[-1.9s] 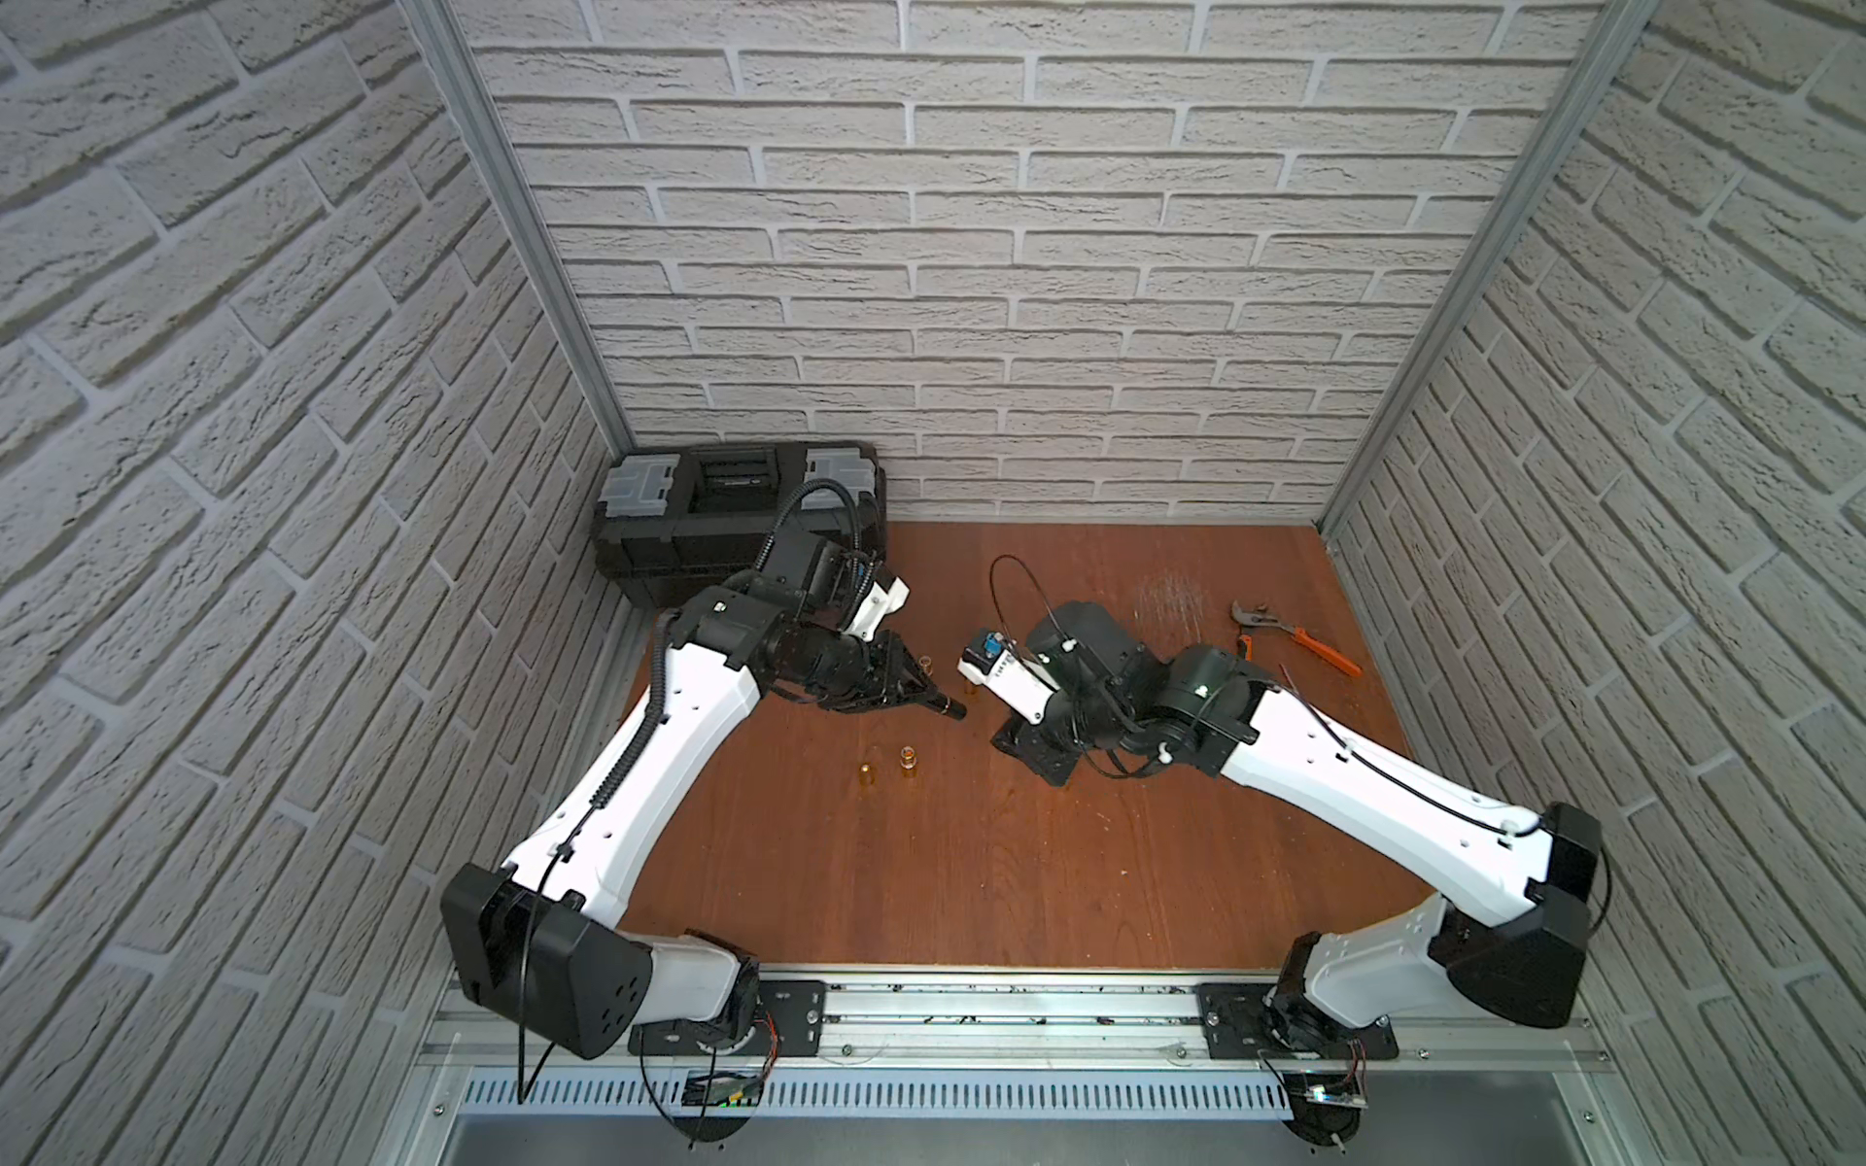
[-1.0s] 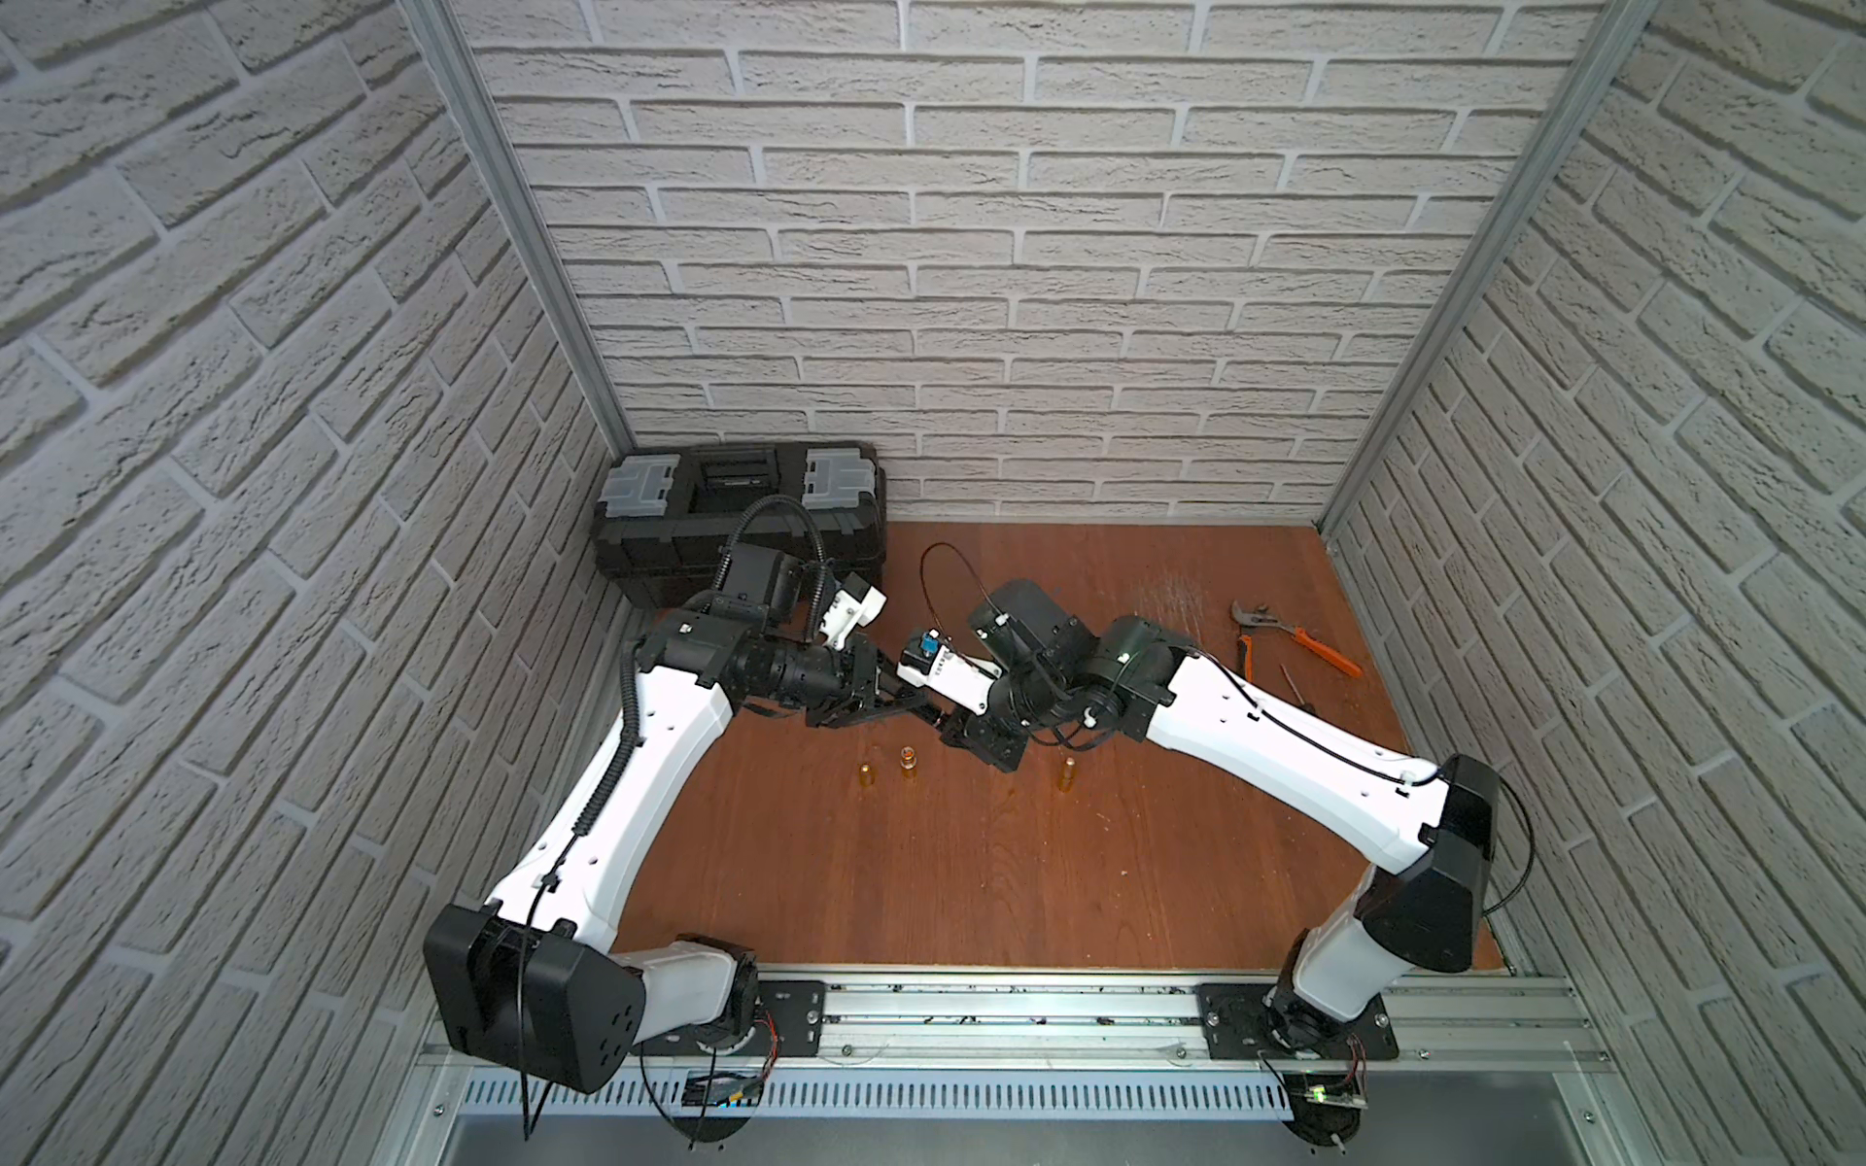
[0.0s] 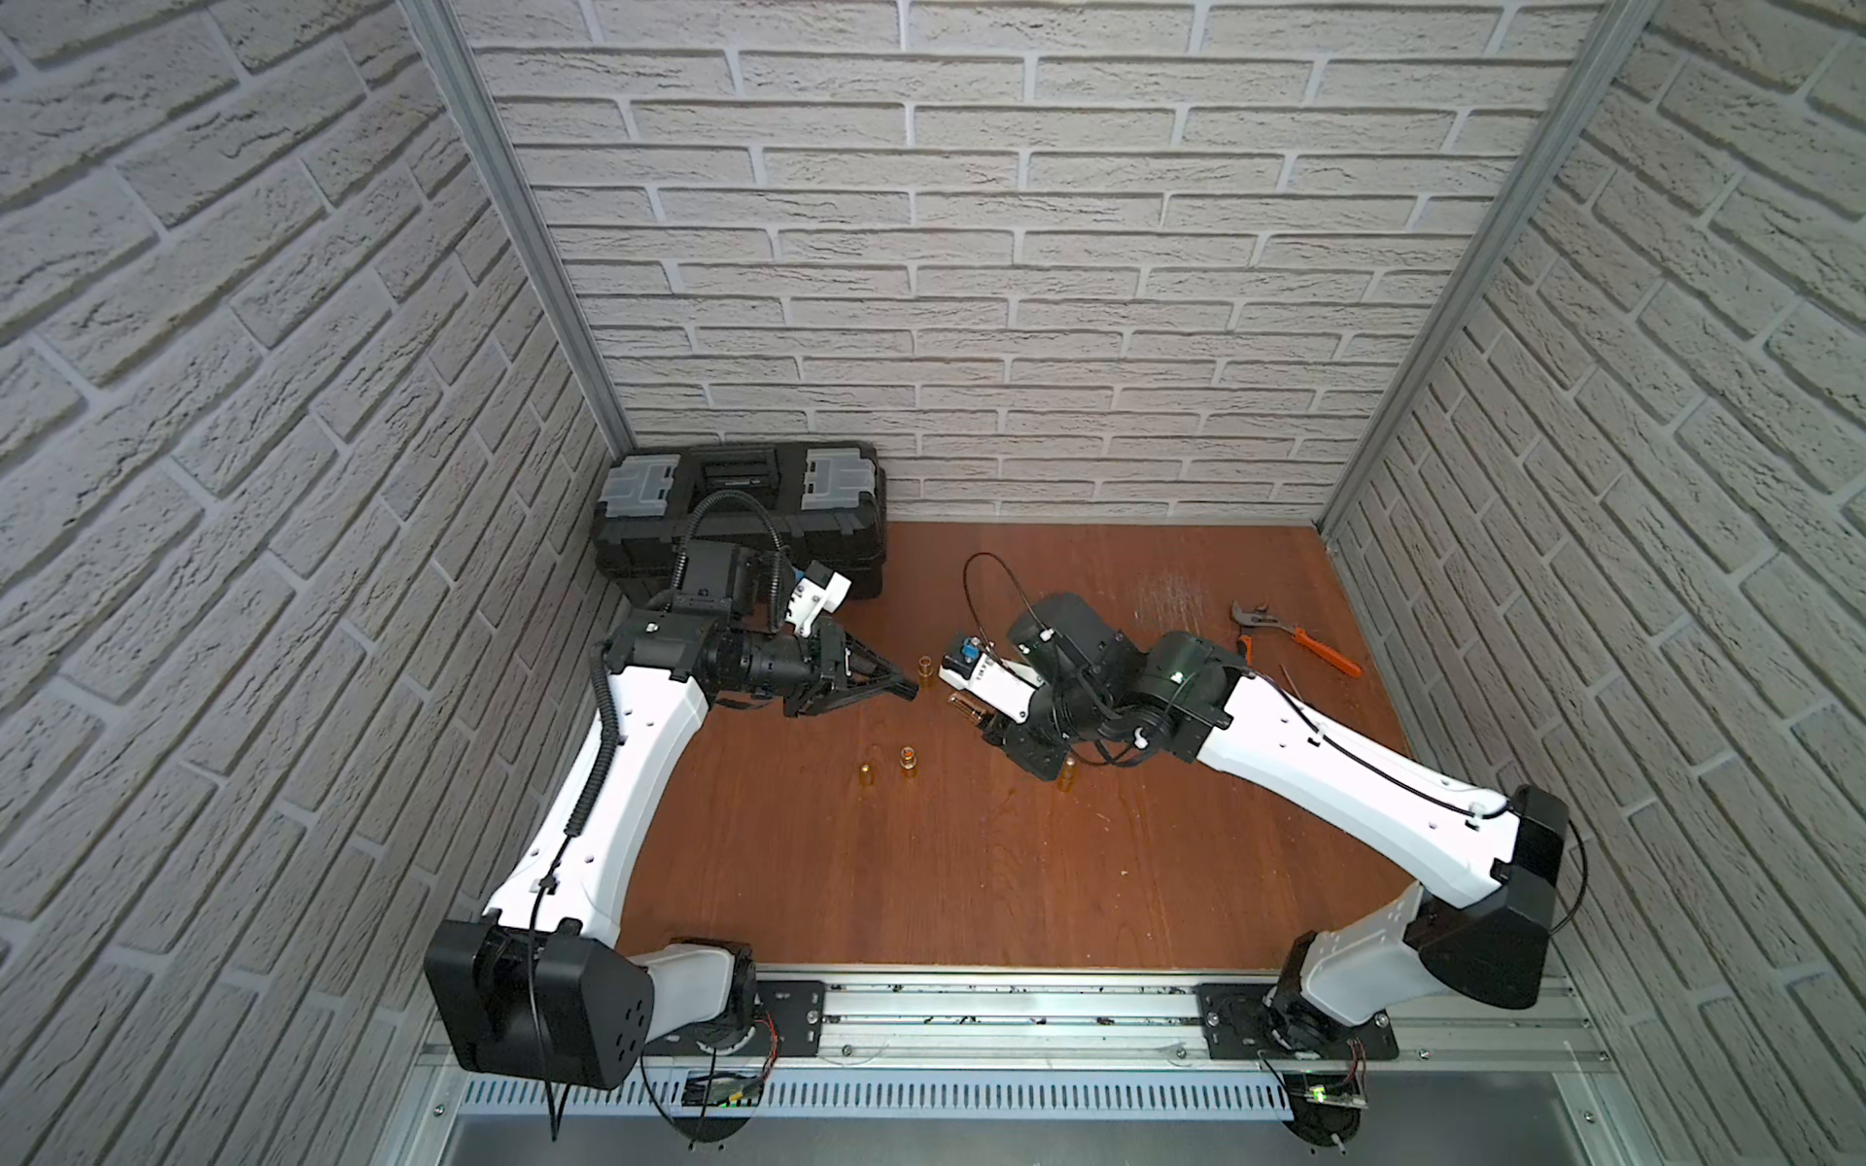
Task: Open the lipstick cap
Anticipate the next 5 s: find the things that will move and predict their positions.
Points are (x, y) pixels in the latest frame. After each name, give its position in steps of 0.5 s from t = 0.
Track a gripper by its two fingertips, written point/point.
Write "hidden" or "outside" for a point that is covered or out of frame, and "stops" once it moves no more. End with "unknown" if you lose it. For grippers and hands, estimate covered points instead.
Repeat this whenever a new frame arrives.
black lipstick cap: (904, 688) hidden hidden hidden (965, 758) stops
black and gold lipstick base: (959, 697) (997, 694) (1036, 692) (1058, 693) (1054, 696) (997, 694) (953, 694) (942, 694) (942, 694) (934, 702) (949, 716)
robot's left gripper: (891, 682)/(898, 675) (935, 712)/(947, 710) (962, 748)/(974, 750) (960, 753)/(974, 756) (951, 735)/(983, 741) (902, 658)/(935, 644) (912, 698)/(940, 679) (926, 693)/(943, 681) (935, 691)/(941, 686) (921, 685)/(928, 681) (937, 695)/(946, 694)
robot's right gripper: (989, 735)/(996, 723) (1053, 714)/(1062, 702) (1081, 723)/(1090, 710) (1078, 725)/(1087, 712) (1075, 730)/(1085, 717) (1021, 732)/(1029, 720) (970, 725)/(977, 714) (956, 723)/(963, 712) (956, 724)/(963, 712) (956, 718)/(967, 700) (1025, 705)/(1042, 684)

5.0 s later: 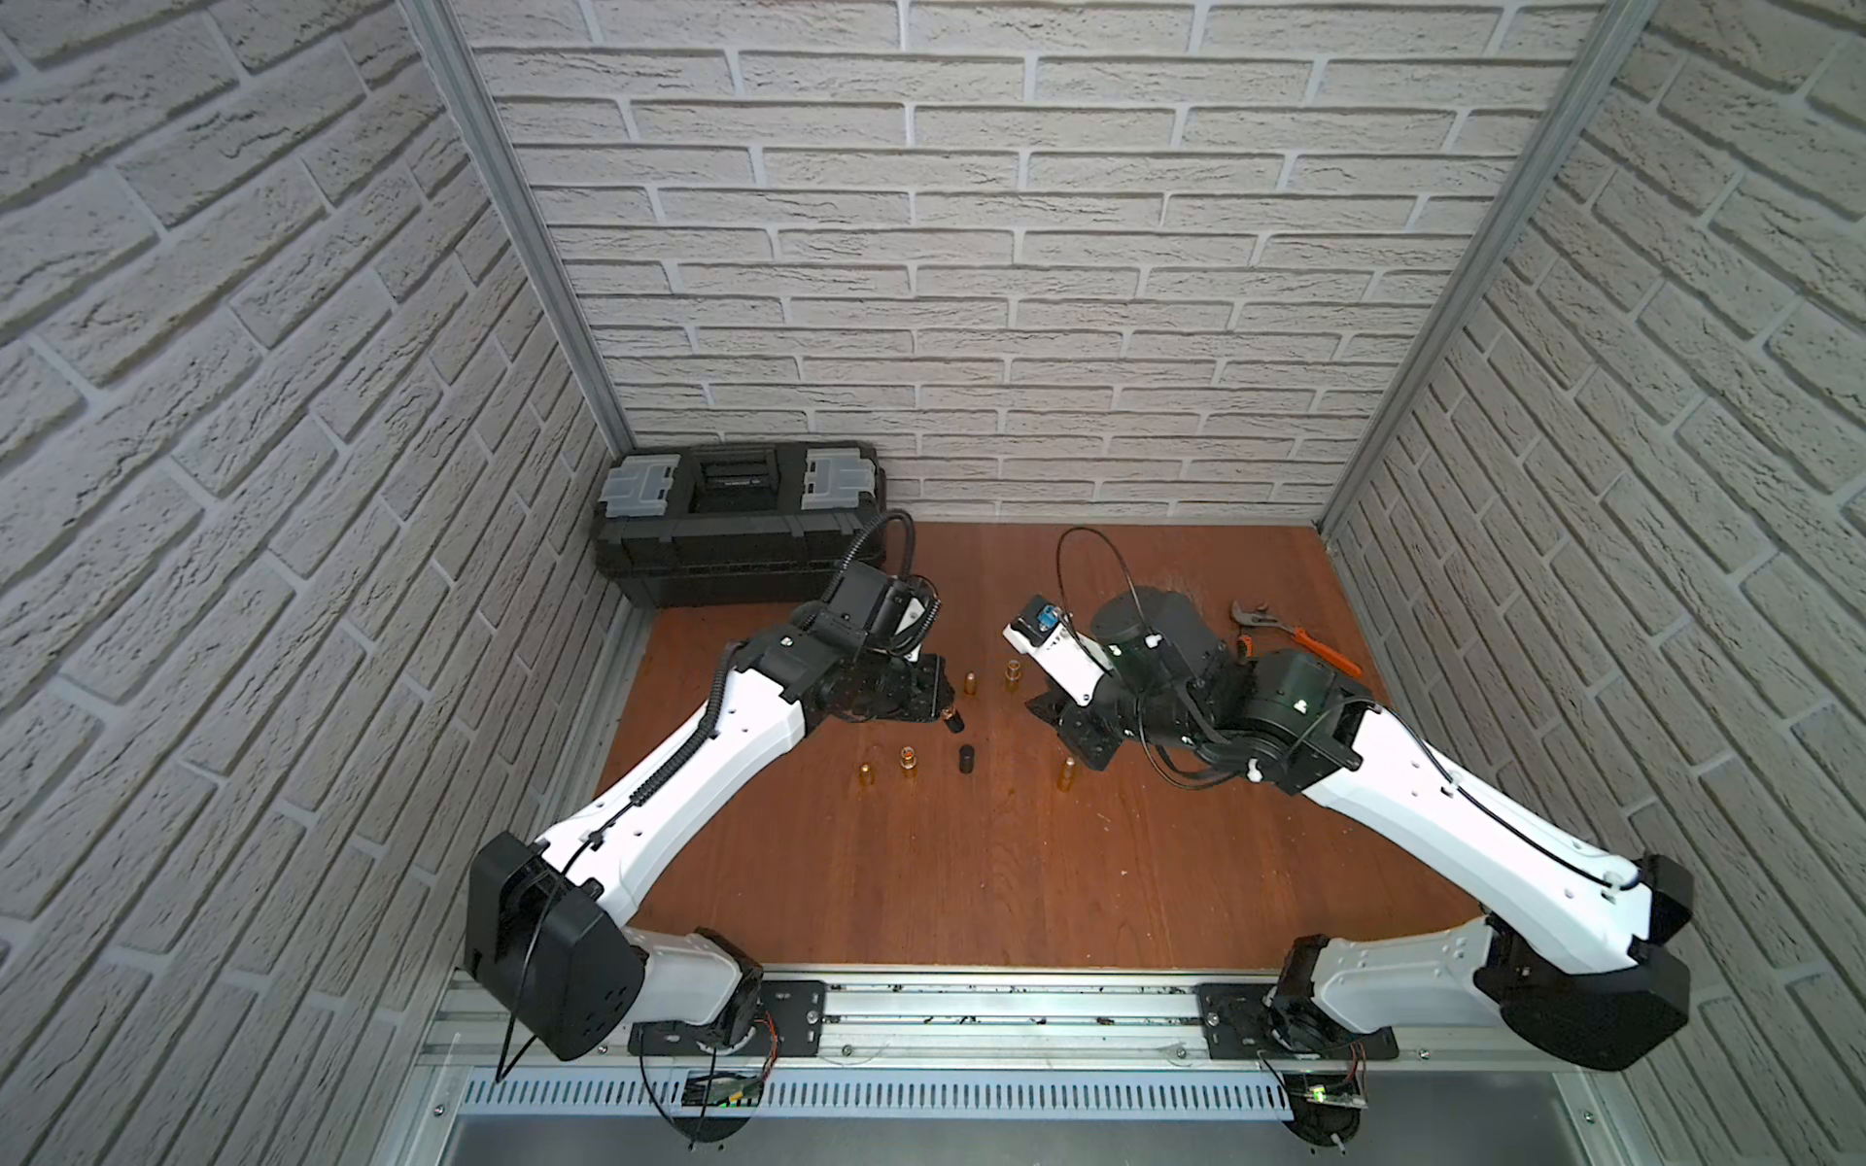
black and gold lipstick base: (951, 717) hidden hidden hidden (1009, 761) stops
gold lipstick cap: (1067, 767) (1067, 767) (1067, 767) (1067, 767) (1067, 767) (1067, 767) hidden hidden hidden hidden (1037, 678)
gold lipstick base: (1064, 778) (1064, 778) (1064, 778) (1064, 778) (1064, 778) (1064, 778) (1064, 778) (1064, 778) (1064, 778) (1063, 772) (1049, 690)
robot's left gripper: (941, 696)/(951, 696) (1000, 735)/(1009, 739) (1013, 740)/(1023, 743) (1010, 744)/(1021, 749) (1003, 725)/(1033, 739) (1049, 716)/(1081, 731) (1059, 748)/(1089, 768) (1056, 759)/(1080, 776) (1063, 764)/(1072, 770) (1061, 761)/(1071, 768) (1029, 668)/(1040, 668)
robot's right gripper: (1031, 705)/(1048, 683) (1098, 702)/(1117, 683) (1102, 703)/(1121, 685) (1102, 705)/(1121, 687) (1102, 705)/(1121, 687) (1161, 698)/(1182, 681) (1191, 723)/(1213, 707) (1189, 730)/(1210, 714) (1187, 730)/(1208, 715) (1174, 731)/(1194, 715) (1136, 747)/(1155, 728)

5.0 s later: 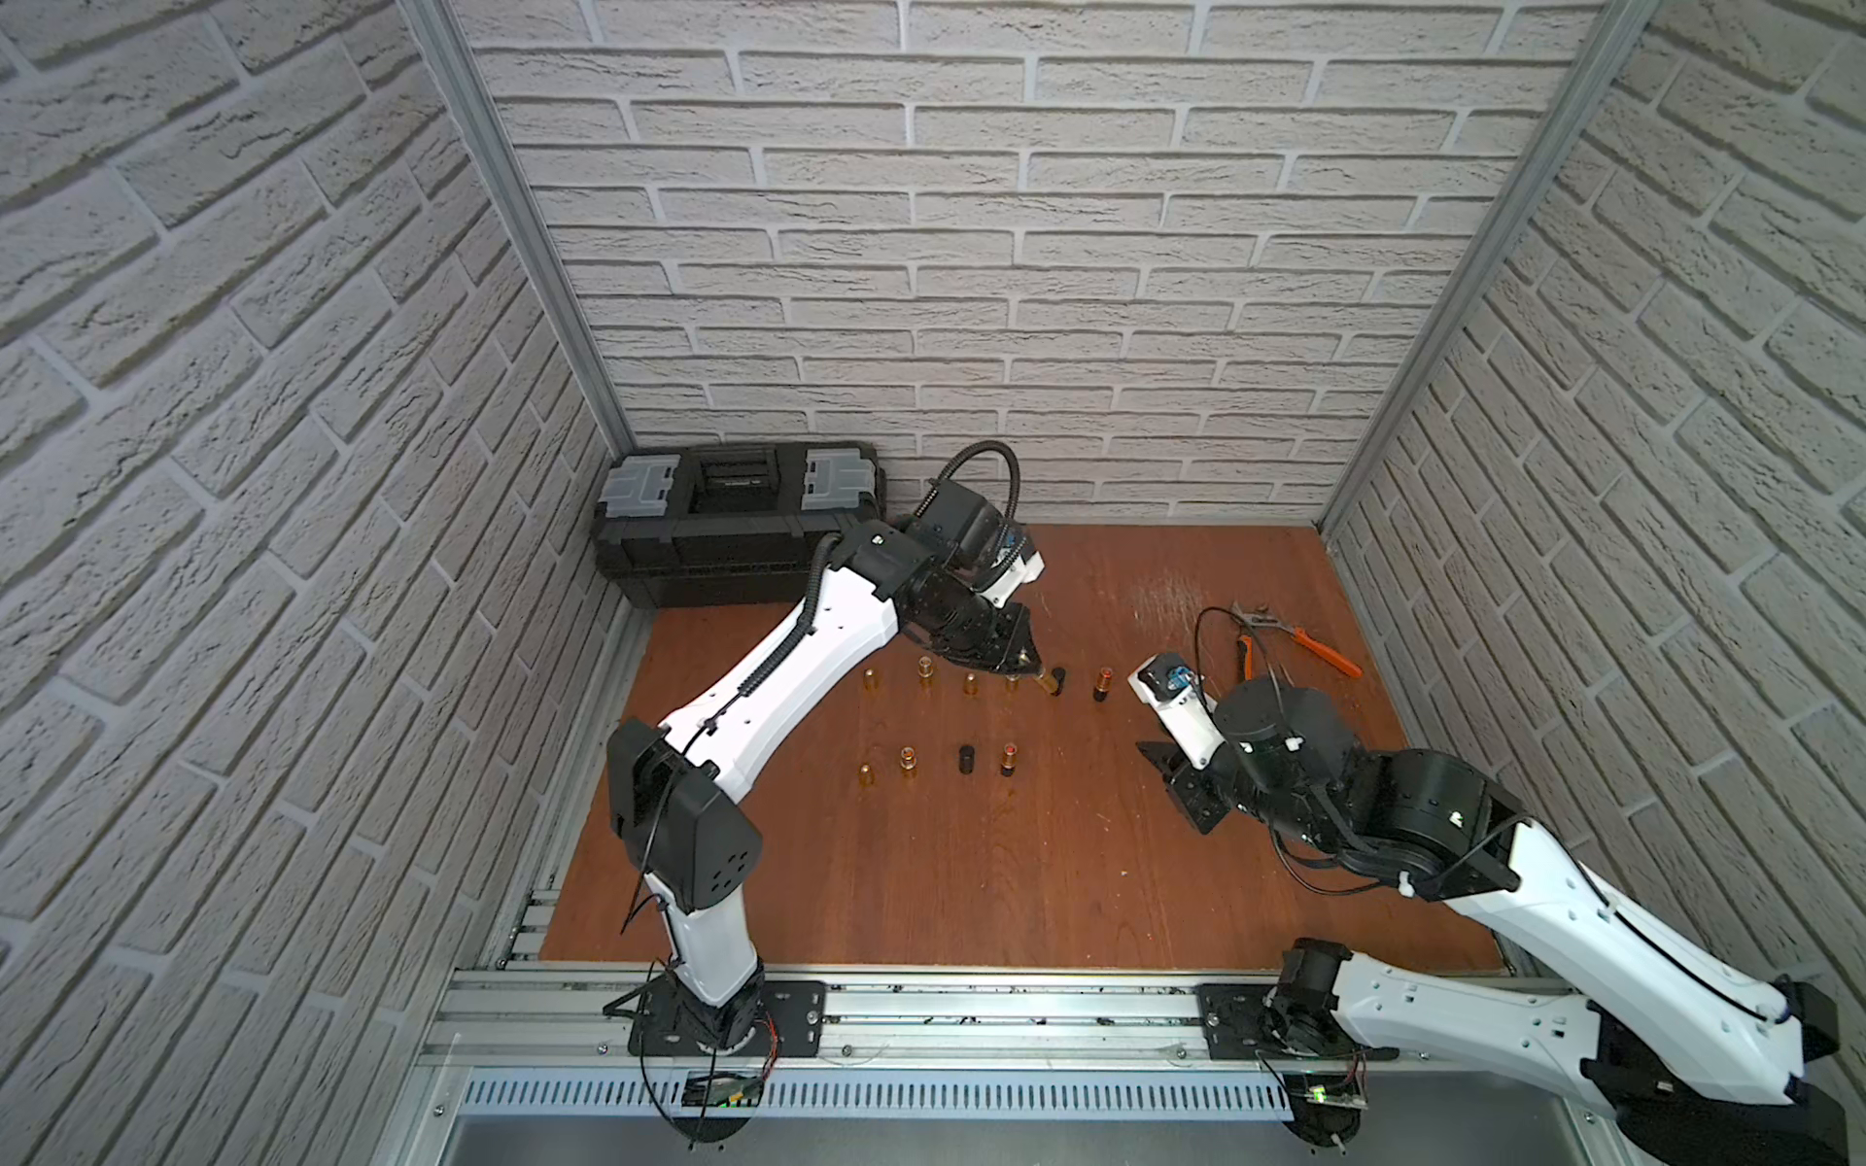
gold lipstick cap: (1038, 676) (1026, 703) (1016, 701) (1005, 683) (1003, 685) hidden hidden hidden (1058, 755) (1058, 755) hidden
gold lipstick base: (1050, 688) (1042, 715) (1032, 715) (1034, 707) (1070, 708) (1157, 691) (1146, 703) (1146, 708) (1142, 710) (1097, 709) (1026, 699)
robot's left gripper: (1027, 667)/(1038, 667) (1019, 709)/(1029, 707) (1010, 705)/(1018, 702) (999, 685)/(1006, 680) (991, 683)/(1000, 679) (1058, 729)/(1069, 732) (1061, 740)/(1072, 745) (1055, 754)/(1065, 760) (1051, 747)/(1076, 760) (955, 628)/(990, 618) (973, 678)/(1000, 661)
robot's right gripper: (1142, 745)/(1160, 727) (1051, 742)/(1066, 721) (1034, 738)/(1041, 727) (1030, 720)/(1037, 709) (1083, 735)/(1091, 725) (1158, 713)/(1168, 702) (1151, 726)/(1161, 716) (1149, 730)/(1159, 720) (1149, 731)/(1159, 721) (1115, 734)/(1124, 724) (1031, 725)/(1039, 715)

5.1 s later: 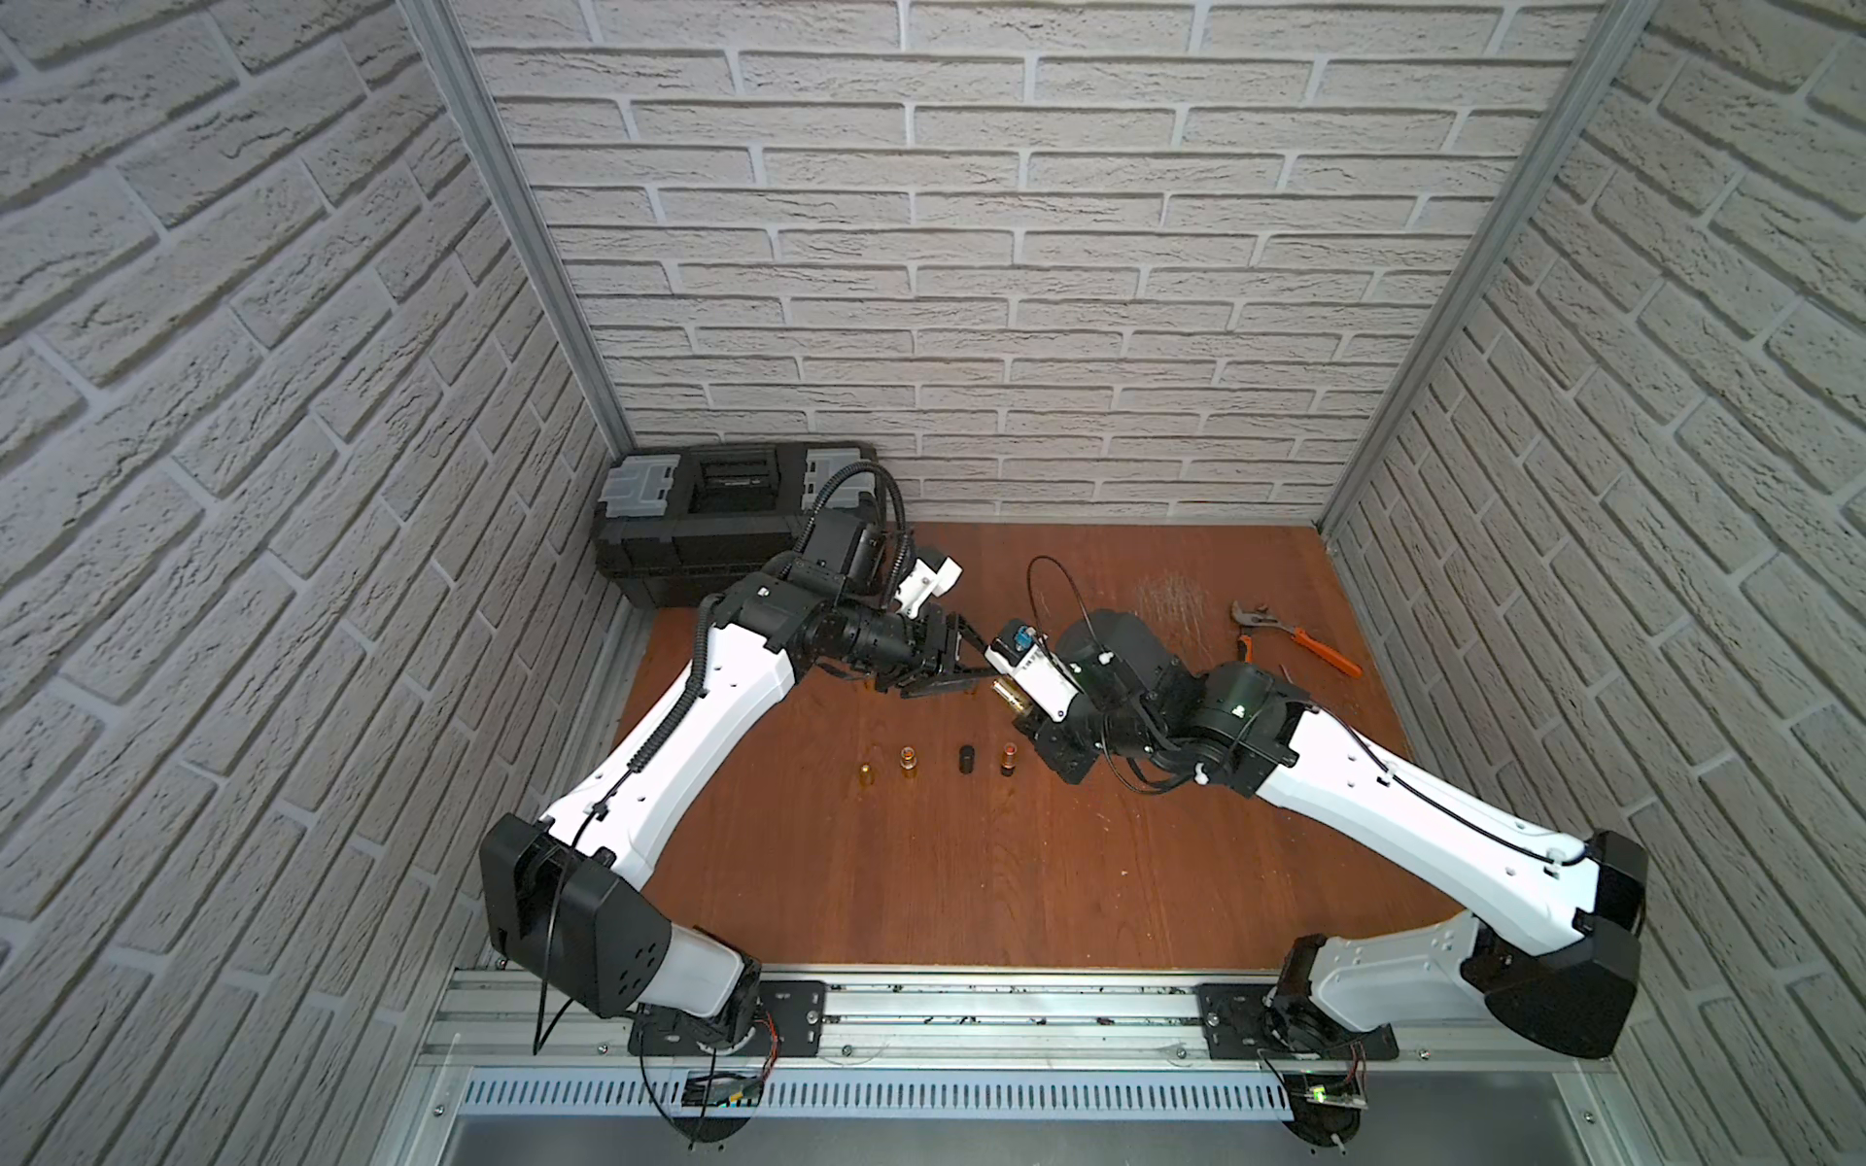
robot's left gripper: (974, 680)/(1000, 664) (981, 685)/(998, 674) (982, 687)/(997, 678) (984, 686)/(992, 682) (985, 687)/(993, 683) (1011, 689)/(1021, 687) (1091, 726)/(1100, 730) (1109, 728)/(1120, 733) (1109, 733)/(1123, 741) (1098, 712)/(1127, 728) (981, 648)/(1018, 653)
robot's right gripper: (1020, 721)/(1028, 712) (1005, 718)/(1013, 708) (1000, 716)/(1008, 706) (1000, 714)/(1007, 704) (999, 715)/(1012, 698) (1116, 683)/(1135, 666) (1183, 701)/(1204, 686) (1184, 705)/(1205, 690) (1179, 707)/(1200, 691) (1150, 713)/(1217, 670) (1206, 692)/(1302, 659)

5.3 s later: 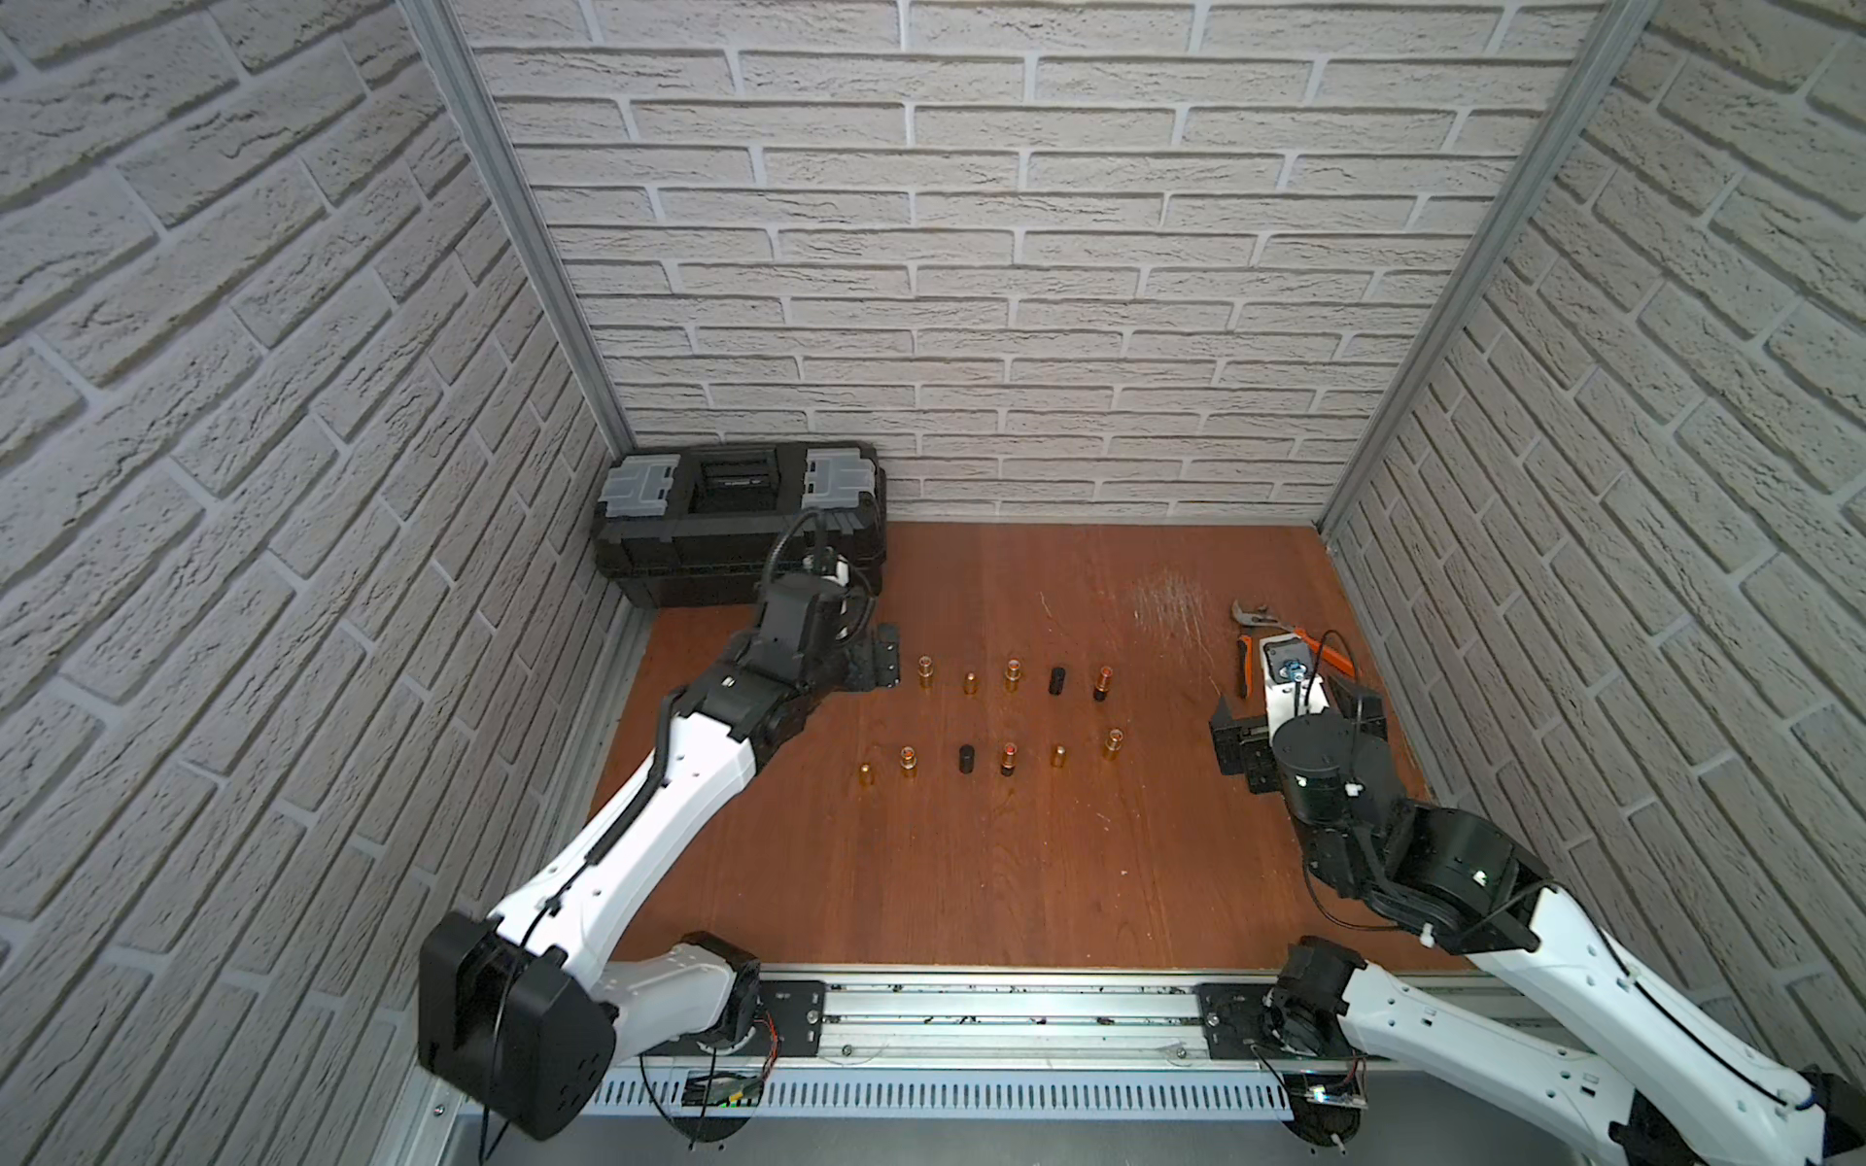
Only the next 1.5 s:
robot's left gripper: (818, 643)/(890, 633) (700, 715)/(769, 698) (716, 689)/(781, 680) (710, 693)/(775, 682)
robot's right gripper: (1225, 695)/(1323, 678) (1218, 691)/(1301, 695) (1217, 691)/(1290, 700) (1178, 674)/(1245, 671)

